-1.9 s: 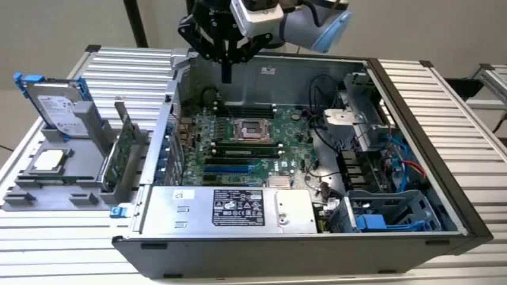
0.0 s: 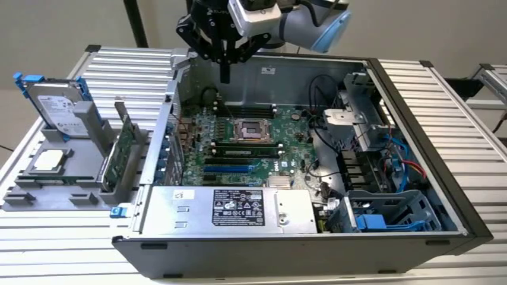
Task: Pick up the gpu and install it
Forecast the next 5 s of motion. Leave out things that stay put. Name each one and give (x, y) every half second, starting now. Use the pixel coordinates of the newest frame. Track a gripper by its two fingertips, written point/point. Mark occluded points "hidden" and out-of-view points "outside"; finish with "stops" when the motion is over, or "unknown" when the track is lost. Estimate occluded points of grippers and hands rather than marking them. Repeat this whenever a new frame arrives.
gripper: (226, 81)/(226, 81) (224, 81)/(224, 81) (222, 81)/(222, 81) (219, 81)/(219, 81) (216, 81)/(216, 81) (213, 81)/(213, 81) (210, 81)/(210, 81) (208, 81)/(208, 81) (205, 80)/(205, 80) (202, 80)/(202, 80) (199, 80)/(199, 80)

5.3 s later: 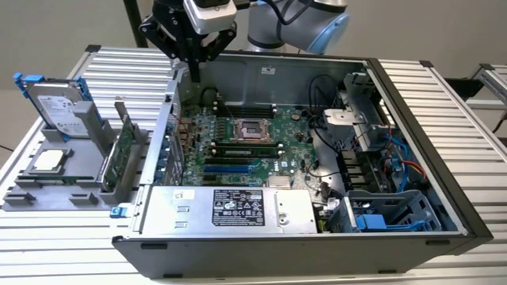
gripper: (198, 80)/(198, 80) (195, 80)/(195, 80) (193, 80)/(193, 80) (191, 80)/(191, 80) (188, 80)/(188, 80) (186, 80)/(186, 80) (183, 80)/(183, 80) (180, 80)/(180, 80) (178, 80)/(178, 80) (175, 79)/(175, 79) (171, 79)/(171, 79)

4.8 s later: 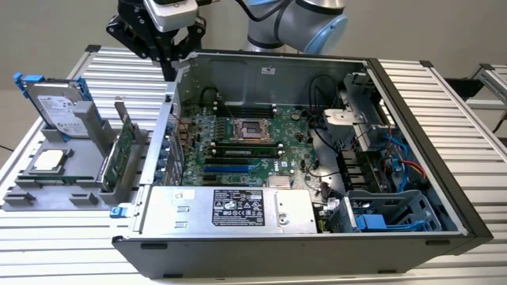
gripper: (172, 79)/(172, 79) (169, 79)/(169, 79) (165, 79)/(165, 79) (161, 79)/(161, 79) (158, 79)/(158, 79) (154, 79)/(154, 79) (150, 79)/(150, 79) (147, 79)/(147, 79) (143, 78)/(143, 78) (140, 78)/(140, 78) (136, 78)/(136, 78)

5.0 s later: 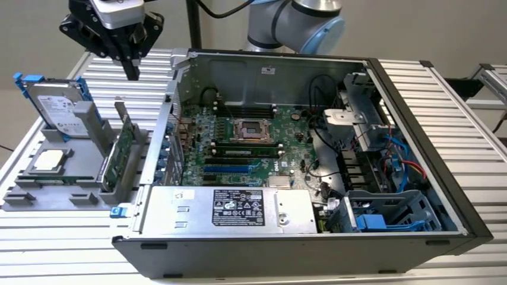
gripper: (136, 78)/(136, 78) (133, 78)/(133, 78) (129, 78)/(129, 78) (126, 78)/(126, 78) (122, 78)/(122, 78) (119, 78)/(119, 78) (116, 78)/(116, 78) (112, 77)/(112, 77) (108, 77)/(108, 77) (104, 77)/(104, 77) (100, 77)/(100, 77)

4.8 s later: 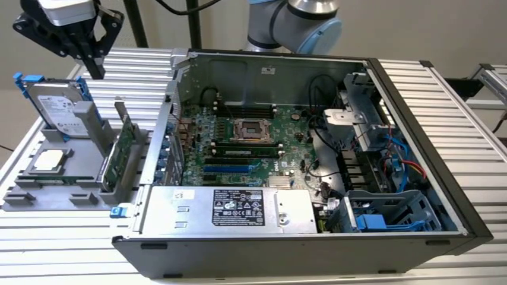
gripper: (101, 77)/(101, 77) (98, 77)/(98, 77) (96, 77)/(96, 77) (96, 77)/(96, 77) (96, 77)/(96, 77) (95, 78)/(95, 78) (94, 81)/(94, 81) (93, 83)/(93, 83) (91, 84)/(91, 84) (88, 85)/(88, 85) (82, 86)/(82, 86)

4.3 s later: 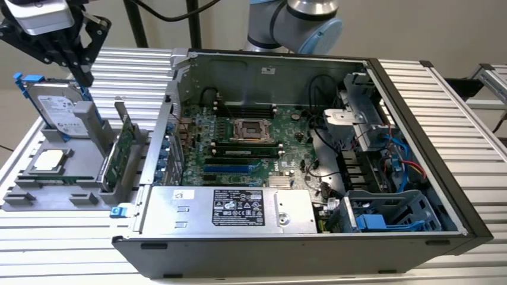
gripper: (89, 84)/(89, 84) (85, 86)/(85, 86) (80, 87)/(80, 87) (77, 88)/(77, 88) (74, 88)/(74, 88) (72, 90)/(72, 90) (70, 93)/(70, 93) (70, 94)/(70, 94) (71, 95)/(71, 95) stops

